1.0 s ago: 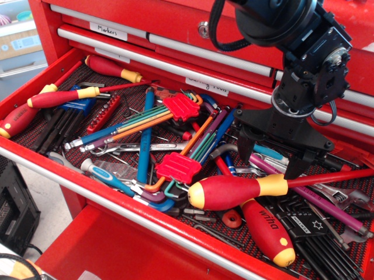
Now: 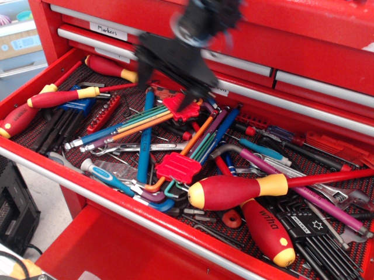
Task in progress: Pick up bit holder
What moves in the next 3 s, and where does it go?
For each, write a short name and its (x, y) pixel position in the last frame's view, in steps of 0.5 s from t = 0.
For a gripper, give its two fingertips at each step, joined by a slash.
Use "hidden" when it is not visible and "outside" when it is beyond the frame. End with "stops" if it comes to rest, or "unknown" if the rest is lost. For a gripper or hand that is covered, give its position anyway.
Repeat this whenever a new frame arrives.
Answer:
red bit holder: (103, 114) (103, 114) (103, 114) (103, 114) (103, 114) (97, 103) (90, 92)
black robot gripper: (141, 90)/(178, 112) (88, 79)/(122, 99) (77, 89)/(109, 105) (82, 104)/(113, 119) (91, 116)/(113, 125) (88, 102)/(106, 109) (85, 89)/(98, 93)

